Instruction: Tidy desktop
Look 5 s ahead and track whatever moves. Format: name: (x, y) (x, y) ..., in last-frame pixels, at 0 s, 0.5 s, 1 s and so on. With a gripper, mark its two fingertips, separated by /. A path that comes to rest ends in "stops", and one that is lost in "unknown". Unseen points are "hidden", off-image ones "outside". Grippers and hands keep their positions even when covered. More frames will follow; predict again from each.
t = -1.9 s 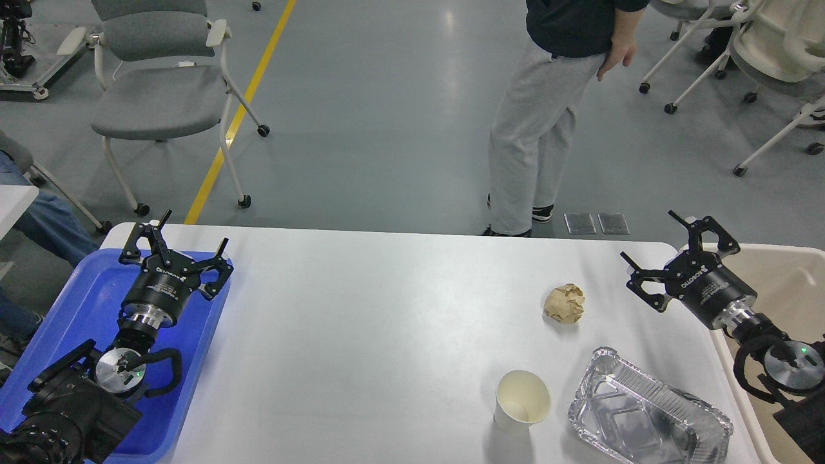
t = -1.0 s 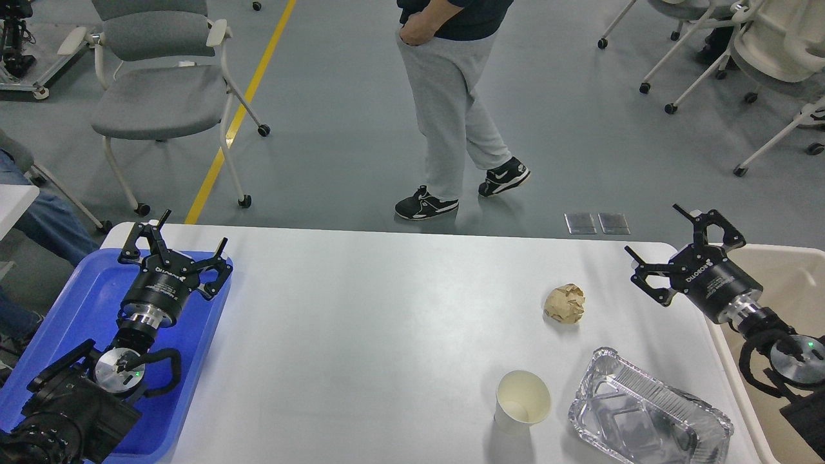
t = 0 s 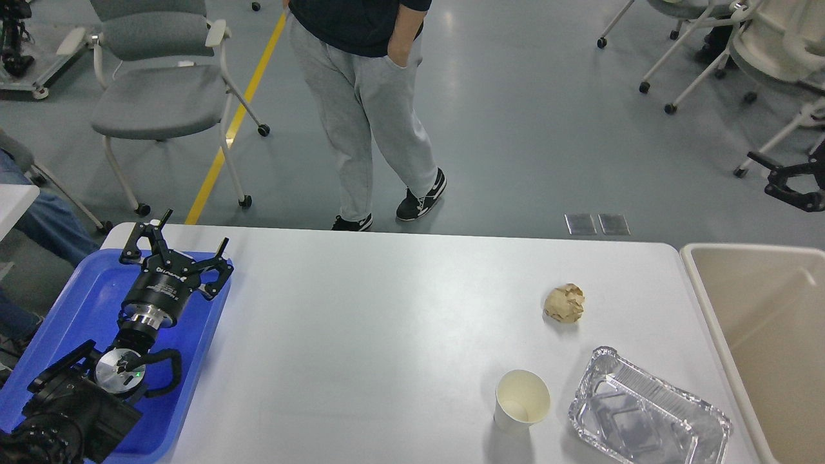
robot's right gripper: (804, 77)/(754, 140) (735, 130)/(723, 194) (631, 244)/(654, 291) (578, 292)/(607, 331) (552, 296)/(582, 337) (570, 340)/(611, 374) (557, 345)/(599, 378) (493, 361)/(537, 391) (479, 374)/(526, 396) (489, 369)/(538, 388) (505, 365)/(554, 381)

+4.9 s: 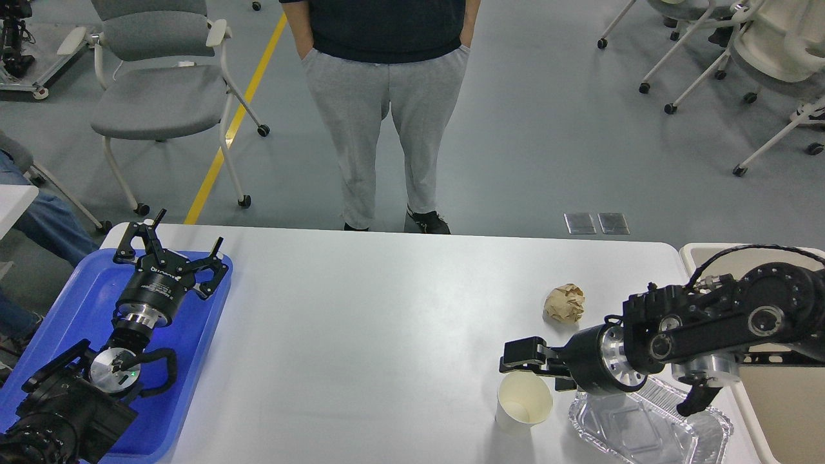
white paper cup: (523, 402) (523, 402) (518, 401) (508, 396) (513, 362) (572, 261) (722, 144) hidden hidden hidden hidden
robot's right gripper: (498, 360)/(547, 378) (520, 376)/(568, 391) (518, 382)/(547, 392) (521, 379)/(521, 379) (531, 363)/(531, 363) (583, 238)/(583, 238) (737, 132)/(737, 132) outside outside outside outside

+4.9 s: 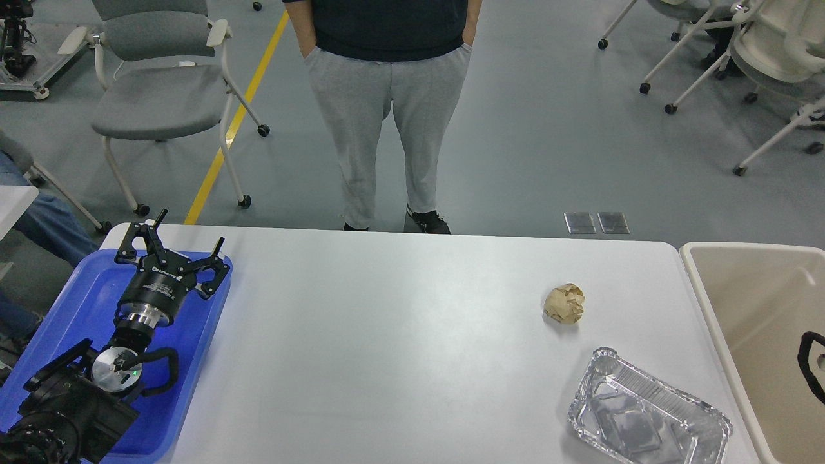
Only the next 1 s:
robot's right gripper: outside (801, 171)/(745, 207) (665, 110)/(613, 149)

